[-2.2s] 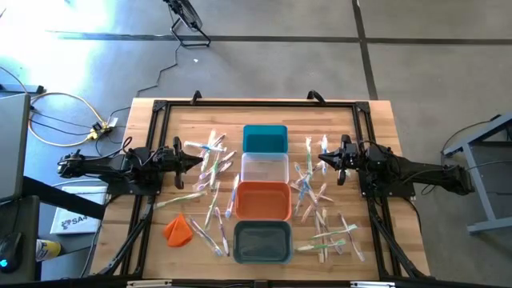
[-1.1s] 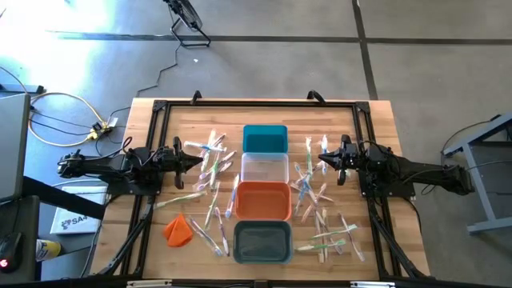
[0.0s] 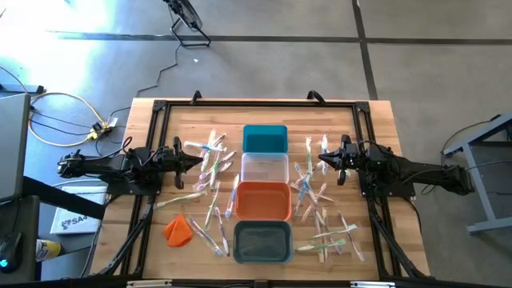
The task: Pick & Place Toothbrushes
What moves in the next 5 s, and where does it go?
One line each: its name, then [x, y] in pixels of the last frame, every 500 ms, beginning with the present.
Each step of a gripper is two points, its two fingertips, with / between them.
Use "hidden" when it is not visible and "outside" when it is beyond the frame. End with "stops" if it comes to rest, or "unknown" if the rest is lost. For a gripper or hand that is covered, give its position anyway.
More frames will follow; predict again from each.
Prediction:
robot's right gripper: [319, 156]/[319, 156] [319, 156]/[319, 156] [319, 156]/[319, 156] [319, 156]/[319, 156] [319, 156]/[319, 156] [321, 150]/[321, 150] [321, 144]/[321, 144] [318, 137]/[318, 137] [316, 139]/[317, 139] [317, 154]/[317, 154] [321, 156]/[321, 156]

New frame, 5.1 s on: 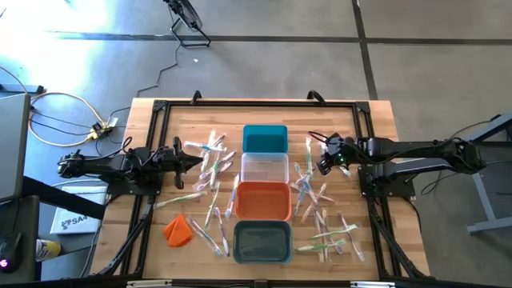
robot's right gripper: [321, 156]/[321, 156] [321, 156]/[321, 156] [319, 155]/[319, 155] [319, 154]/[319, 154] [320, 156]/[320, 155] [313, 158]/[318, 154] [312, 158]/[319, 153] [308, 157]/[315, 152] [309, 153]/[317, 149] [317, 148]/[324, 147] [319, 153]/[326, 151]

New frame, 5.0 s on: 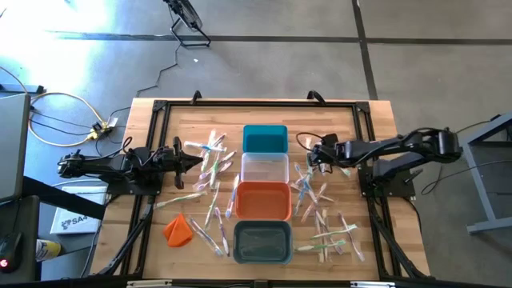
blue wrapped toothbrush: [323, 155] [322, 156] [320, 156] [319, 156] [318, 155] [315, 146] [308, 138] [302, 131] [302, 127] [299, 126] [296, 127]
robot's right gripper: [319, 153]/[326, 151] [320, 155]/[328, 154] [321, 156]/[326, 155] [321, 156]/[323, 156] [320, 154]/[321, 154] [313, 146]/[314, 146] [303, 138]/[303, 138] [298, 131]/[299, 131] [297, 127]/[297, 127] [294, 126]/[295, 125] [293, 126]/[293, 125]

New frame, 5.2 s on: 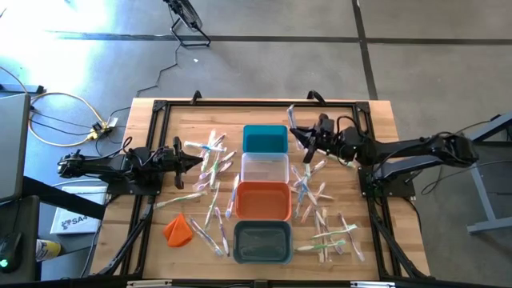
blue wrapped toothbrush: [295, 127] [290, 130] [277, 129] [267, 127] [268, 121] [265, 122] [260, 127] [258, 126] [250, 121] [255, 125] [260, 130]
robot's right gripper: [290, 129]/[290, 128] [283, 131]/[284, 130] [268, 129]/[268, 129] [261, 126]/[262, 125] [264, 119]/[265, 119] [258, 124]/[258, 123] [255, 125]/[256, 124] [253, 126]/[253, 126] [248, 123]/[248, 122] [255, 126]/[255, 125] [257, 131]/[257, 131]

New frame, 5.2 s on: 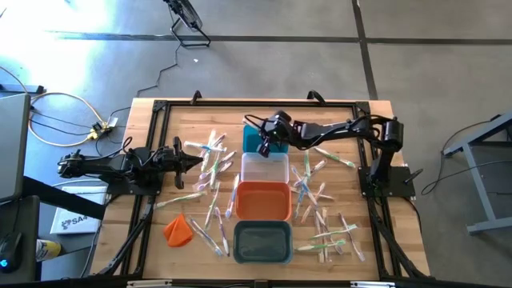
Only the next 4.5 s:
blue wrapped toothbrush: [262, 132] [264, 139] [266, 144] stops
robot's right gripper: [260, 132]/[260, 132] [261, 137]/[261, 135] [259, 138]/[262, 133] [256, 134]/[257, 132] [255, 133]/[256, 132] [255, 133]/[255, 133] [254, 139]/[254, 139] [261, 136]/[261, 136] [274, 149]/[274, 149] [307, 145]/[307, 145]

